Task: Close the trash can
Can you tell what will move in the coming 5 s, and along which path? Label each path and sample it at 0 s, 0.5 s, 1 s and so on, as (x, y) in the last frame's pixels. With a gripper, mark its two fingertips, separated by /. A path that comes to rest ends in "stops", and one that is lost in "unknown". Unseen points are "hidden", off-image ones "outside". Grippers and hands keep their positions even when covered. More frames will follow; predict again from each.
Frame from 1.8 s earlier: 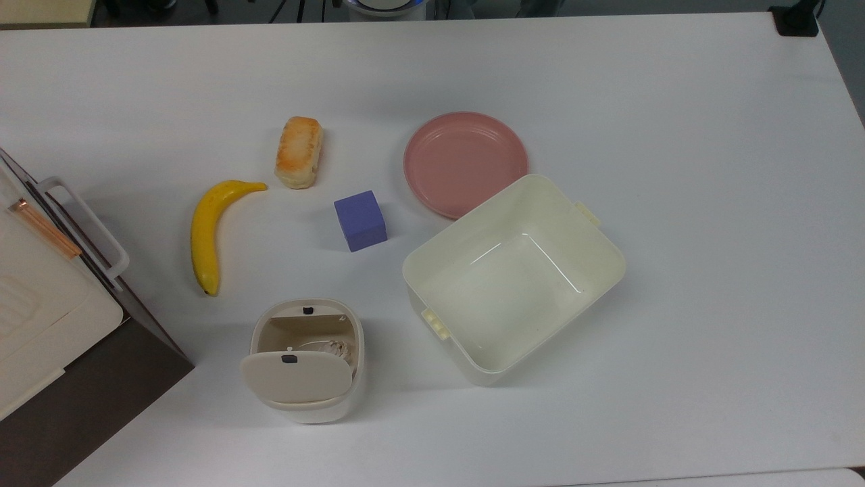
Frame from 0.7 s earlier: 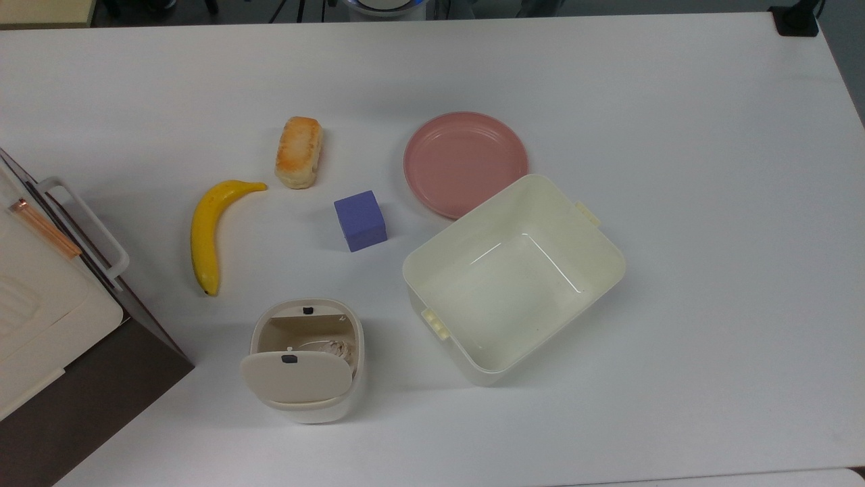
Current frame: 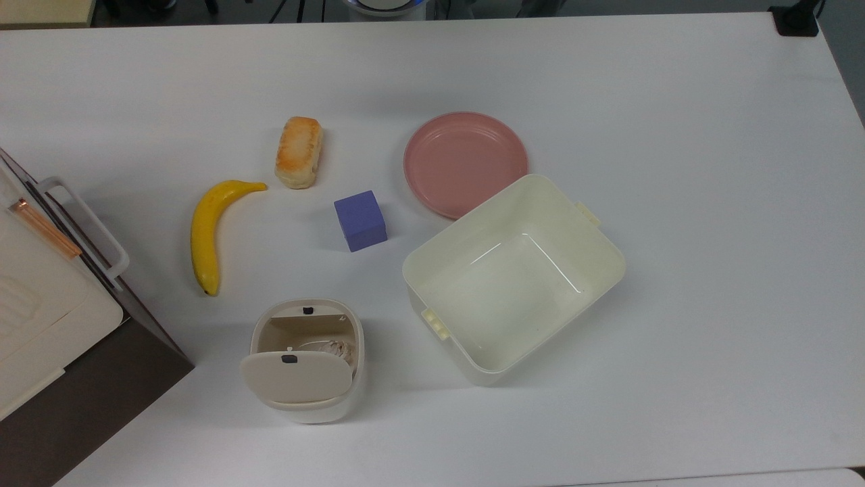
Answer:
gripper: (255, 2)/(333, 0) (255, 1)/outside (255, 2)/outside (255, 2)/outside (253, 2)/(326, 1) (280, 10)/(297, 10) (296, 85)/(297, 85) (298, 208)/(299, 208) (281, 293)/(282, 293) (280, 332)/(281, 332) (287, 375)/(287, 375)

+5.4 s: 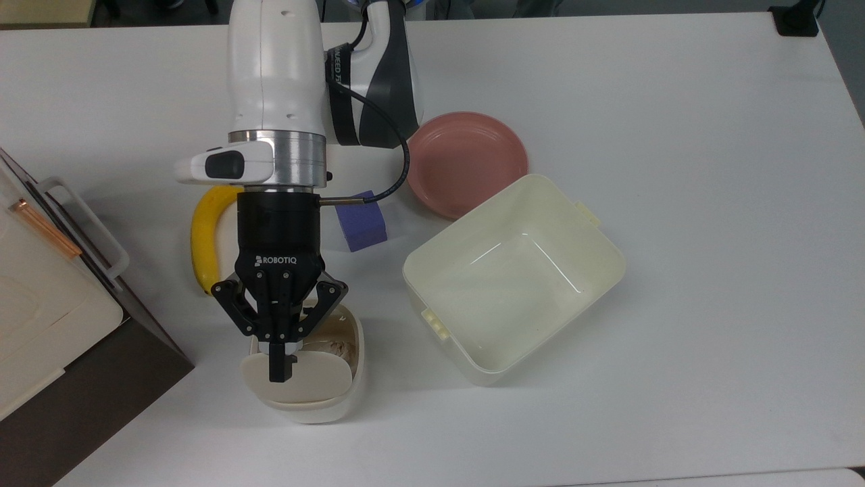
small white trash can: (305, 361) (305, 361) (301, 367) (291, 372) (279, 369) (276, 371) (278, 370) (282, 368) stops
gripper: (279, 380)/(280, 380) (284, 382)/(284, 382) (281, 382)/(281, 382) (264, 377)/(265, 377) (238, 371)/(239, 371) (218, 362)/(219, 363) (236, 353)/(237, 353) (251, 351)/(252, 351) (254, 349)/(255, 349) (255, 347)/(255, 347) (245, 294)/(246, 294)

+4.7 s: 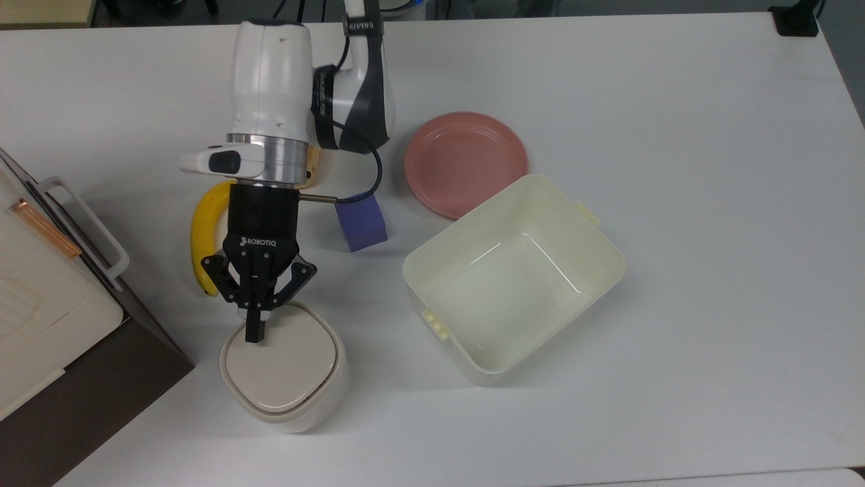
gripper: (252, 343)/(253, 343) (249, 255)/(250, 255) (293, 85)/(294, 85) outside outside outside outside outside outside (256, 14)/(329, 20) (260, 26)/(330, 33)

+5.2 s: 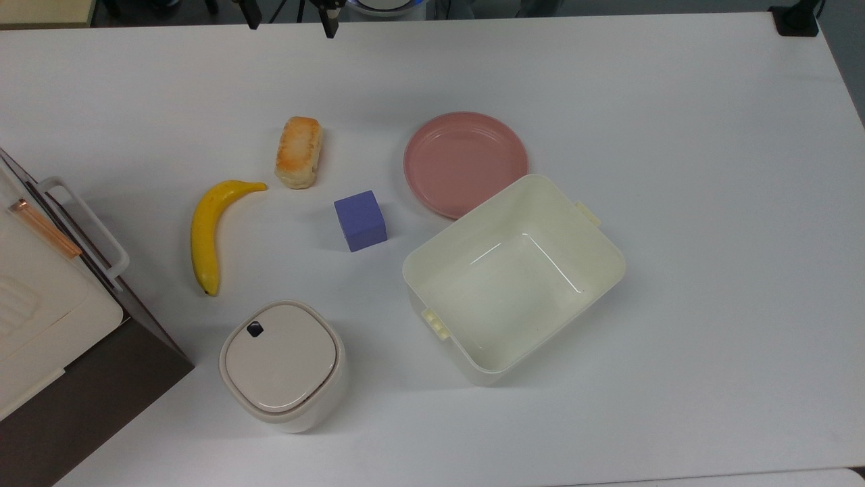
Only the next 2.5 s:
gripper: (261, 30)/(330, 38) (263, 32)/(332, 40) (273, 46)/(346, 47) (273, 48)/(347, 47) (273, 47)/(346, 49) (265, 40)/(339, 43)

